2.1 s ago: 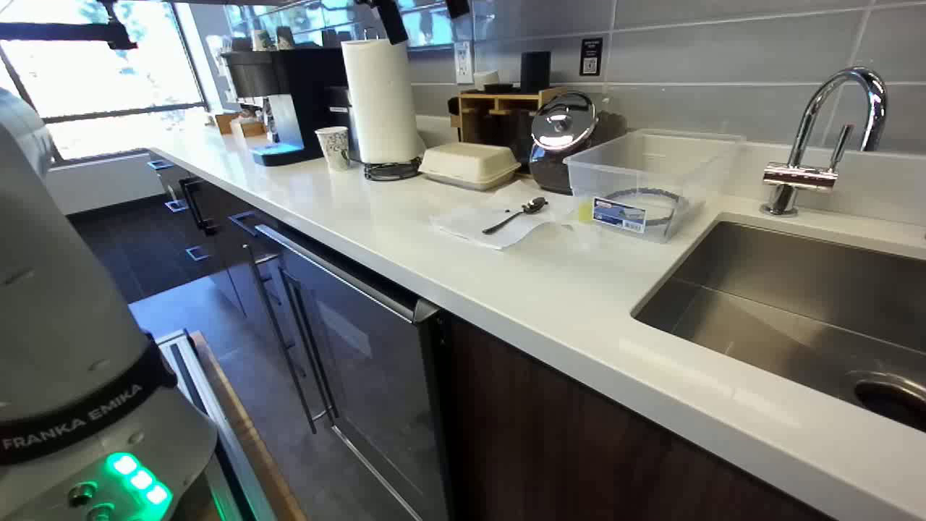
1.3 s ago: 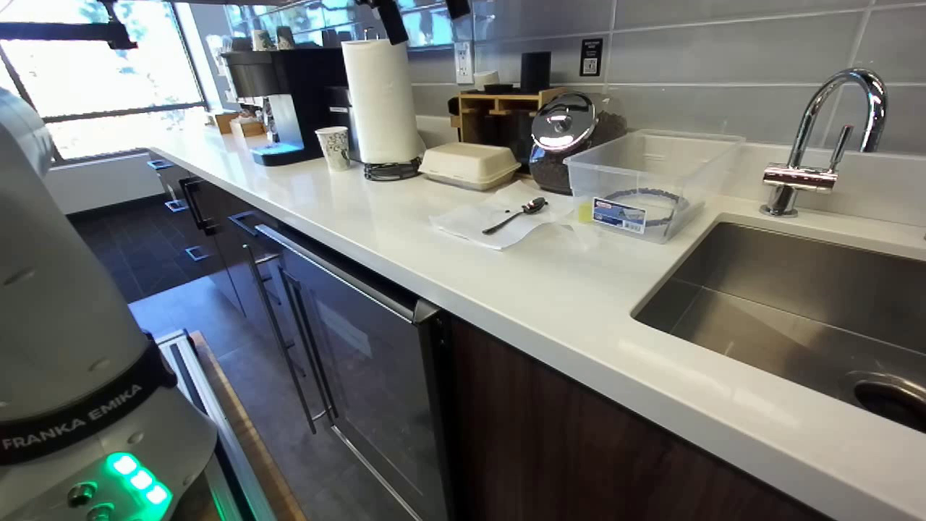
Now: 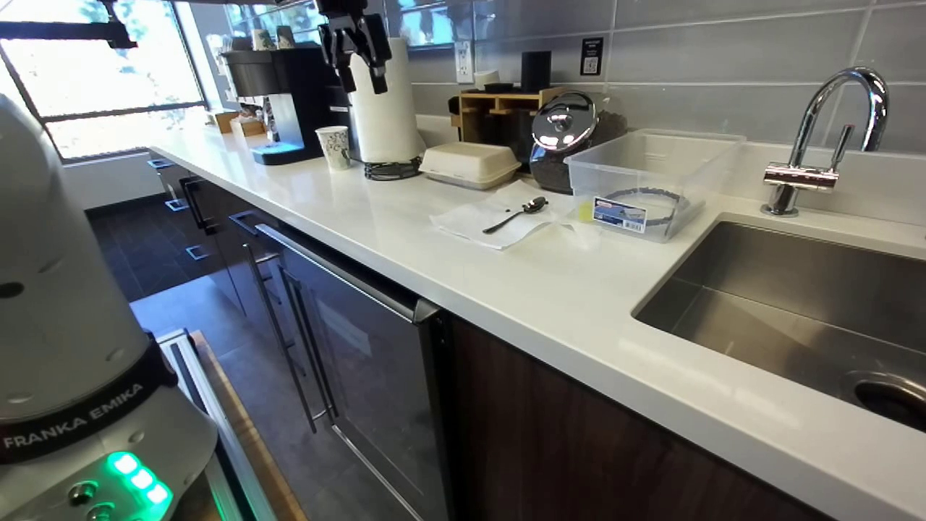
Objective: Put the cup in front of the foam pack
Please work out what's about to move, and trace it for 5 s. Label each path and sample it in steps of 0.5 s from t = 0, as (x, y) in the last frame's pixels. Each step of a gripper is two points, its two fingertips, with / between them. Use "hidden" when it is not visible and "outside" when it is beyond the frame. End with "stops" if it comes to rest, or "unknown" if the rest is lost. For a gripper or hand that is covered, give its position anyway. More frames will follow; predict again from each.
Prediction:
gripper: (381, 93)/(352, 93) (349, 99)/(330, 96) (354, 99)/(334, 96) (351, 103)/(334, 99) (345, 112)/(335, 105) (334, 121)/(326, 111) (319, 133)/(311, 122) (320, 132)/(310, 120) (320, 131)/(312, 119) (322, 128)/(323, 117) (316, 131)/(321, 120)

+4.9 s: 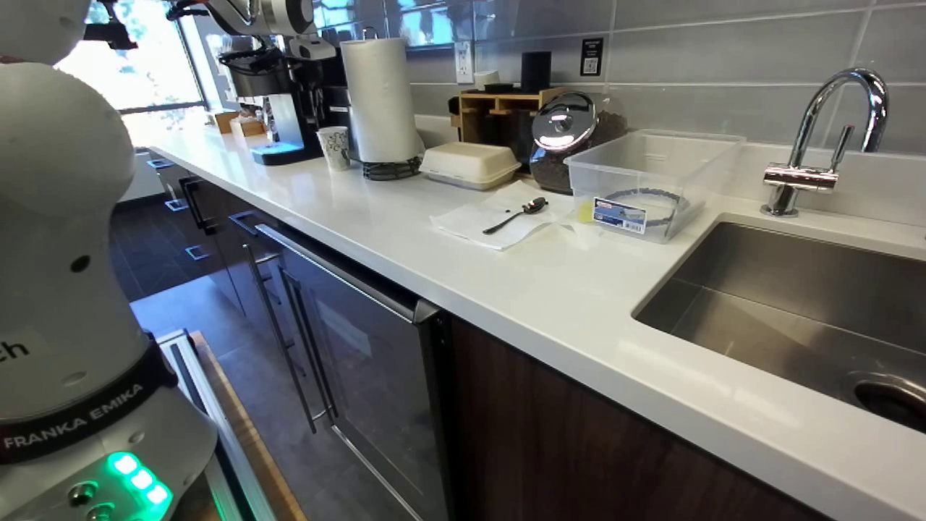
patterned white paper cup: (334, 148) (334, 148) (334, 148) (333, 148) (330, 146) (318, 142) (314, 144) (321, 151) (328, 158) (334, 154) (339, 161)
gripper: (316, 130)/(320, 118) (319, 136)/(324, 124) (328, 144)/(331, 130) (330, 145)/(331, 138) (328, 138)/(328, 137) (315, 132)/(315, 131) (308, 131)/(308, 130) (313, 141)/(313, 141) (329, 141)/(329, 141) stops

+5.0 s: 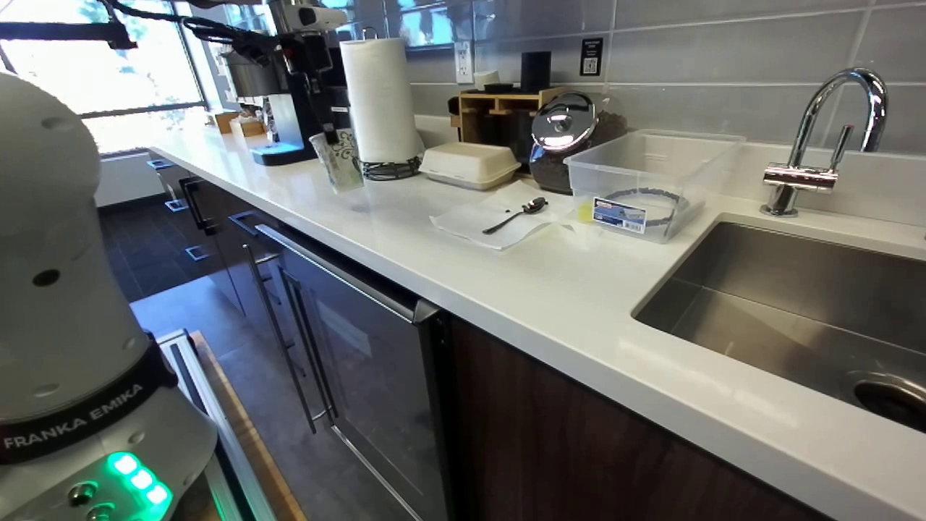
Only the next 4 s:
patterned white paper cup: (339, 161) (341, 160) (368, 157) (405, 160) (429, 164) (436, 171) (446, 170) stops
gripper: (335, 143)/(335, 143) (333, 144)/(333, 144) (368, 137)/(368, 136) (408, 142)/(408, 141) (425, 151)/(425, 150) (431, 158)/(431, 158) (442, 157)/(443, 156) (446, 164)/(446, 163) (433, 151)/(435, 142)

